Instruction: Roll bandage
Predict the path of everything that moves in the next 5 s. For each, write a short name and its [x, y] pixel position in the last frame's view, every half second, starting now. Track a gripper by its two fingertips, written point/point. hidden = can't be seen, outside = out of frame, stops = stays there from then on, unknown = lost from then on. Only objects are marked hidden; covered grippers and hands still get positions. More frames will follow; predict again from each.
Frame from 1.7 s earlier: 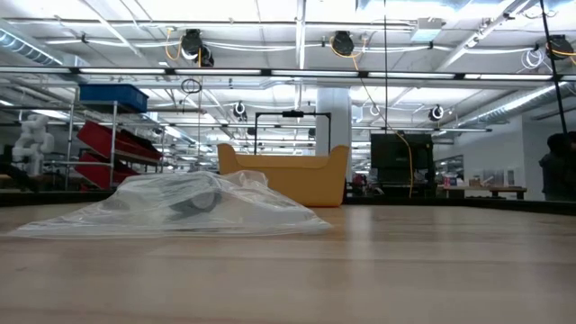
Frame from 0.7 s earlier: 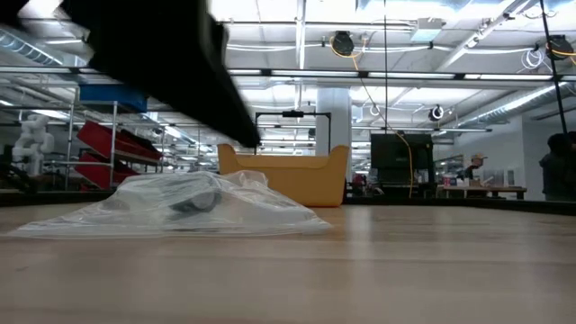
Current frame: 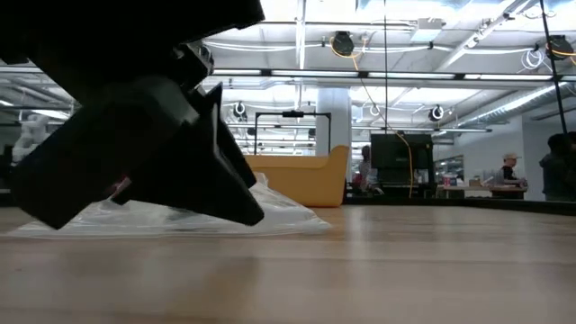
clear plastic zip bag: [180, 209] [178, 207] [176, 206] [173, 204] [168, 200] [167, 200] [168, 200] [167, 195] [193, 157] [219, 119] [222, 109]
dark green bandage roll: [194, 199] hidden hidden hidden hidden hidden hidden hidden hidden [246, 186] [242, 187]
robot's left gripper: [257, 176]/[263, 209] [246, 186]/[250, 219] [237, 182]/[240, 215] [219, 195]/[218, 224] [212, 189]/[210, 202] [205, 194]/[203, 204] [199, 202]/[195, 220] [195, 199]/[195, 200] [214, 139]/[214, 139] [236, 8]/[236, 8] [241, 3]/[241, 3]

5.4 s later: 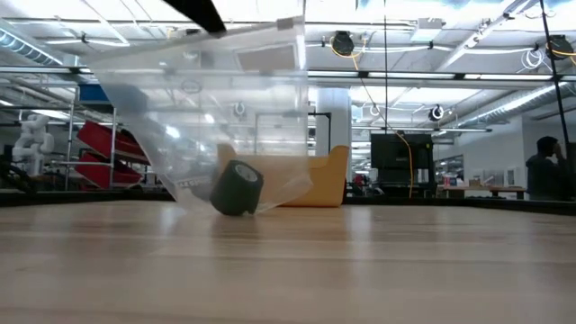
clear plastic zip bag: [212, 115] [208, 140] [201, 169] [191, 204] [191, 204] [191, 204] [202, 203] [212, 202] [219, 200] stops
dark green bandage roll: [237, 188] [233, 190] [226, 194] [212, 201] [212, 201] [212, 201] [215, 200] [218, 199] stops
robot's left gripper: [227, 32]/[227, 32] [226, 72]/[226, 72] [202, 80]/[198, 81] [174, 167]/[158, 185] [181, 203]/[164, 230] [199, 194]/[180, 231] [215, 173]/[202, 208] [213, 192]/[200, 223] [220, 187]/[211, 217] [222, 176]/[215, 205] [219, 189]/[212, 216]

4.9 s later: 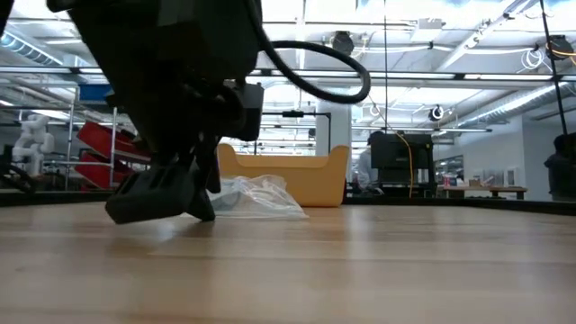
clear plastic zip bag: [219, 199] [221, 199] [222, 198] [224, 197] [226, 196] [229, 196] [237, 183] [256, 138] [265, 129] [269, 124] [269, 125]
dark green bandage roll: [220, 196] [222, 195] [223, 194] [225, 193] [226, 193] [227, 193] hidden [263, 187] [276, 188] stops
red bandage roll: hidden hidden hidden hidden hidden hidden hidden hidden hidden [299, 5] [294, 17]
robot's left gripper: [215, 194]/[207, 221] [225, 180]/[218, 208] [225, 187]/[219, 212] [227, 188]/[224, 207] [230, 196]/[227, 214] [231, 204]/[230, 212] [238, 192]/[237, 192] [254, 93]/[254, 93] [259, 79]/[259, 79] [261, 74]/[261, 74] [261, 74]/[261, 74]
robot's right gripper: outside outside outside outside outside outside outside outside outside outside [306, 1]/outside

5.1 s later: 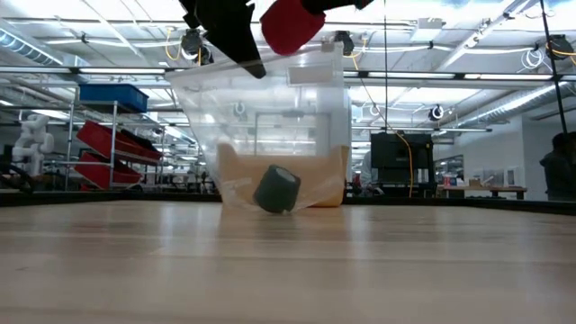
clear plastic zip bag: [268, 126] [257, 122] [244, 115] [249, 121] [275, 121] [276, 120] [261, 111] [257, 104] [267, 102] [267, 108] [264, 115]
dark green bandage roll: [277, 189] [266, 182] [254, 176] [257, 188] [293, 189] [292, 190] [267, 178] [261, 167] [277, 163] [279, 172] [277, 185]
red bandage roll: [292, 22] [291, 36] [291, 40] [286, 28] [296, 8] [295, 1] [296, 9] [295, 13] [289, 10] [287, 8] [286, 7]
robot's left gripper: [261, 74]/[261, 74] [259, 66]/[259, 66] [264, 47]/[264, 47] [264, 48]/[264, 48] [264, 54]/[264, 54] [265, 56]/[265, 56] [266, 51]/[266, 51] [272, 24]/[272, 24] [279, 27]/[279, 27] [267, 42]/[267, 42] [262, 46]/[262, 46]
robot's right gripper: [303, 8]/[306, 7] [307, 26]/[309, 24] [304, 29]/[306, 27] [297, 11]/[298, 9] outside outside outside [308, 0]/outside outside outside outside

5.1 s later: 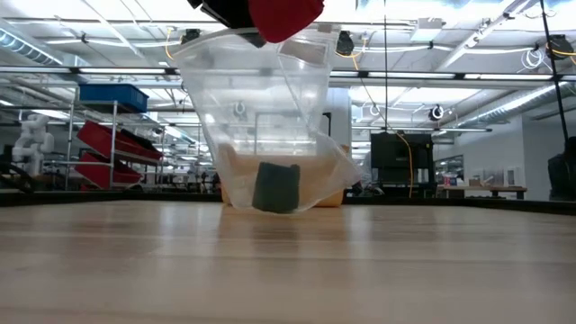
clear plastic zip bag: [264, 117] [273, 100] [268, 99] [266, 97] [267, 95] [271, 94] [274, 94] [266, 91] [251, 82] [249, 77] [255, 72]
dark green bandage roll: [276, 187] [291, 166] [286, 164] [284, 163] [285, 161] [289, 159] [294, 157] [284, 154] [261, 143] [257, 137] [270, 133]
red bandage roll: [285, 6] [288, 9] [293, 4] [296, 1] [297, 1] [294, 1] [287, 0] [284, 0] stops
robot's left gripper: [262, 46]/[262, 46] [269, 33]/[269, 33] [267, 35]/[267, 35] [259, 39]/[259, 39] [270, 28]/[270, 28] [264, 31]/[264, 31] [262, 29]/[262, 29] [265, 24]/[265, 24] [266, 4]/[266, 4] outside outside

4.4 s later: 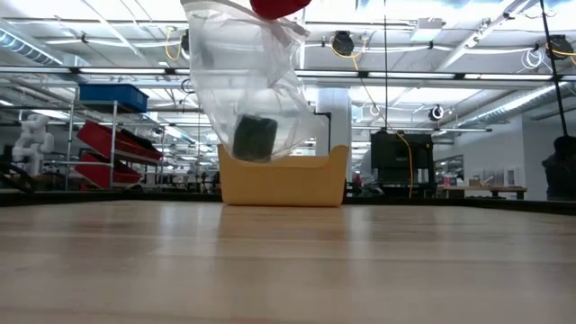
clear plastic zip bag: [248, 77] [254, 73] [260, 68] [254, 70] [258, 83] [229, 113] [245, 96] [265, 92] [247, 115] stops
dark green bandage roll: [255, 138] [267, 134] [279, 129] [272, 134] [275, 143] [217, 190] [233, 164] [268, 152] [254, 175] [251, 185] [250, 192]
robot's left gripper: [265, 1]/[265, 1] outside outside [253, 5]/[253, 5] [253, 14]/[253, 14] [239, 39]/[239, 39] [255, 18]/[255, 18] [263, 33]/[263, 33] [248, 43]/[248, 43] [241, 58]/[241, 58] [248, 52]/[248, 52]

